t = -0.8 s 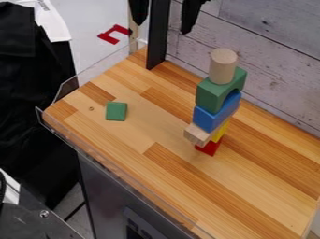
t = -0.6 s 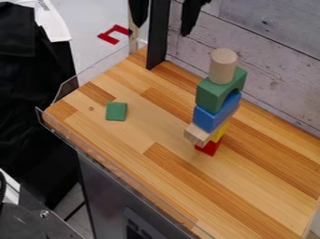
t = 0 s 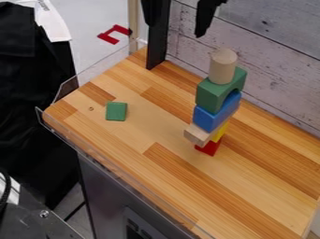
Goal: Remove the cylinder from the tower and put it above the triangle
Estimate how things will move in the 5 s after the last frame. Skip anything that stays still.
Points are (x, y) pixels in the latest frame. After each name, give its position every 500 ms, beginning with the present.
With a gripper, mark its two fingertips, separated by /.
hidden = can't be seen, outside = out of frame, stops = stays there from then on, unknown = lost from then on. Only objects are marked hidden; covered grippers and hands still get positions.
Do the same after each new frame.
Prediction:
wooden cylinder block: (222, 66) (222, 66) (222, 66) (222, 66) (222, 66) (215, 64) (212, 59) (184, 35) (159, 58) (145, 90) (145, 94)
black robot gripper: (151, 26)/(198, 37) (170, 21)/(218, 35) (178, 31)/(226, 45) (186, 41)/(233, 56) (194, 51)/(241, 66) (195, 59)/(229, 68) (194, 55)/(225, 62) (169, 30)/(196, 38) (145, 54)/(169, 61) (131, 88)/(154, 94) (133, 93)/(154, 99)

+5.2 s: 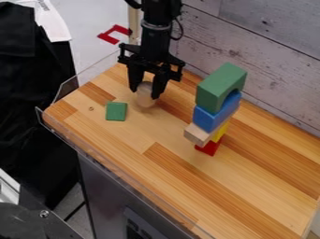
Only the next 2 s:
wooden cylinder block: (146, 94) (149, 90) (151, 91) (154, 94) (154, 94)
black robot gripper: (134, 92)/(154, 99) (137, 87)/(157, 94) (138, 89)/(159, 96) (135, 88)/(169, 96) (132, 59)/(171, 68)

